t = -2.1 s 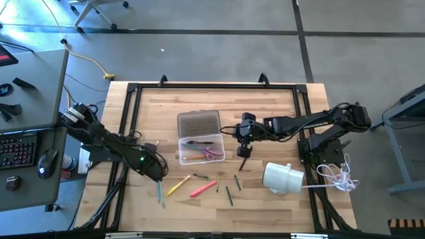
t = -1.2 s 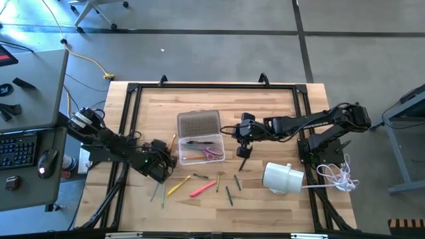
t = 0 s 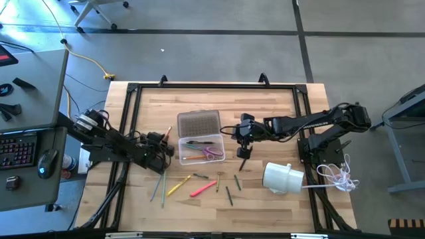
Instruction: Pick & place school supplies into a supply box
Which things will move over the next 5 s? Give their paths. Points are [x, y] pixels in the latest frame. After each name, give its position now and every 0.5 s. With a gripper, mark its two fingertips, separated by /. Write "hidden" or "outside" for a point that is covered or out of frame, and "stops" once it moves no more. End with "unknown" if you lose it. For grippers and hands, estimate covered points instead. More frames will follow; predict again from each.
orange pencil: [161, 143] [161, 143] [162, 145] [173, 146] [190, 143] [197, 144] stops
robot's left gripper: [162, 135]/[166, 137] [164, 134]/[168, 135] [167, 135]/[168, 135] [182, 138]/[183, 139] [205, 145]/[206, 146] [211, 138]/[211, 140] [210, 137]/[212, 142] [214, 138]/[216, 144] [215, 138]/[217, 145] [217, 138]/[219, 144] [215, 132]/[218, 138]
robot's right gripper: [231, 138]/[231, 138] [232, 138]/[232, 138] [232, 138]/[232, 138] [232, 138]/[232, 138] [233, 139]/[233, 139] [233, 143]/[233, 143] [232, 149]/[232, 149] [239, 166]/[238, 165] [248, 165]/[245, 161] [244, 164]/[241, 160] [244, 163]/[241, 160]

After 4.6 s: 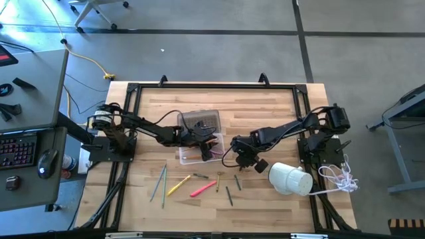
black pen: [246, 159] [243, 156] [239, 151] [226, 144] [208, 144] stops
robot's left gripper: [217, 138]/[219, 144] [213, 128]/[216, 134] [185, 109]/[190, 114] [181, 108]/[186, 113] [181, 108]/[186, 113] [181, 109]/[186, 114] [181, 113]/[186, 117] [163, 145]/[164, 147] [154, 160]/[156, 162] [154, 170]/[156, 171] [154, 173]/[156, 174]
robot's right gripper: [244, 163]/[241, 160] [243, 162]/[241, 159] [240, 158]/[239, 157] [219, 137]/[219, 137] [205, 150]/[205, 149] [203, 146]/[203, 145] [203, 147]/[202, 143] [205, 146]/[204, 142] stops

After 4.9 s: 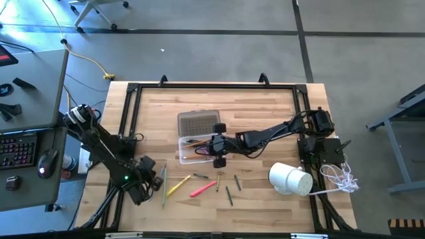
blue pencil: [158, 183] [158, 183] [158, 183] [158, 179] [159, 167] [159, 161] [159, 159] [159, 157] [164, 156] [189, 146] [199, 146]
robot's left gripper: [155, 172]/[157, 173] [157, 169]/[162, 174] [160, 168]/[165, 172] [162, 164]/[164, 165] [164, 151]/[164, 151] [163, 144]/[168, 146] [164, 141]/[167, 142] [166, 141]/[167, 142] [173, 141]/[174, 142] [204, 138]/[205, 140] [217, 136]/[218, 138]
robot's right gripper: [206, 147]/[206, 143] [204, 150]/[204, 146] [204, 153]/[203, 150] [204, 153]/[203, 149] [204, 153]/[203, 149] [204, 153]/[204, 149] [205, 153]/[204, 150] [205, 153]/[204, 150] [204, 154]/[204, 150] [219, 155]/[219, 151] [222, 161]/[221, 157]

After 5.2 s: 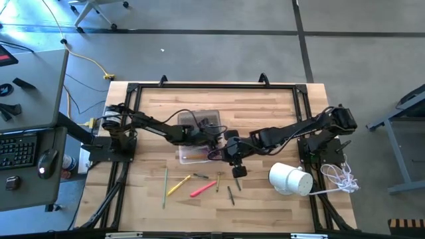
dark green crayon: [237, 183] [237, 183] [237, 183] hidden hidden hidden [256, 171] [268, 161] [274, 157] hidden [278, 163]
robot's left gripper: [221, 135]/[223, 138] [210, 123]/[212, 129] [190, 105]/[193, 111] [189, 99]/[192, 106] [188, 98]/[191, 104] [188, 97]/[191, 104] [188, 98]/[191, 104] [188, 99]/[191, 106] [186, 106]/[188, 112] stops
robot's right gripper: [223, 161]/[222, 157] [229, 167]/[229, 163] [236, 174]/[237, 170] [234, 177]/[235, 174] [237, 179]/[238, 176] [241, 174]/[243, 170] [248, 164]/[250, 161] [260, 157]/[261, 153] [266, 141]/[267, 137] [278, 157]/[281, 155] [269, 150]/[270, 147]

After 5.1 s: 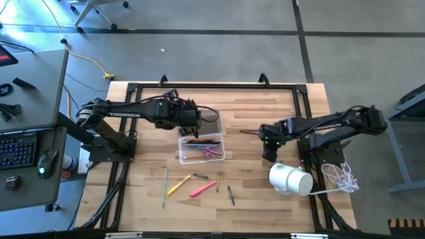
white cylindrical device with cord: [290, 179] [294, 184] [295, 189] [297, 195] [299, 200] stops
robot's left gripper: [184, 105]/[187, 111] [184, 106]/[186, 112] [183, 107]/[186, 114] [184, 107]/[187, 113] [184, 107]/[187, 113] [184, 107]/[187, 113] [184, 107]/[187, 113] [169, 98]/[172, 104] [156, 139]/[160, 145] [160, 185]/[165, 189] [164, 180]/[169, 183]
robot's right gripper: [266, 149]/[267, 146] [272, 160]/[272, 157] [277, 168]/[276, 164] [276, 169]/[275, 166] [274, 167]/[273, 164] [272, 166]/[272, 166] [230, 151]/[230, 151] [201, 149]/[201, 149] [201, 150]/[201, 147] [206, 146]/[205, 142] [205, 152]/[204, 148]

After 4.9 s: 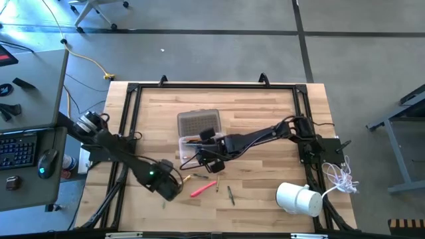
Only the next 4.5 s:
robot's left gripper: [162, 182]/[168, 185] [164, 178]/[170, 179] [164, 176]/[169, 176] [163, 166]/[169, 166] [167, 164]/[167, 164] [175, 159]/[175, 159] [172, 163]/[177, 165] [166, 179]/[167, 180] [171, 173]/[177, 175] [171, 171]/[178, 174]
robot's right gripper: [205, 152]/[204, 148] [206, 152]/[204, 148] [206, 152]/[204, 148] [205, 155]/[203, 151] [202, 156]/[201, 152] [211, 159]/[209, 155] [216, 159]/[215, 155] [217, 159]/[215, 155] [216, 160]/[215, 156] [214, 162]/[213, 158]

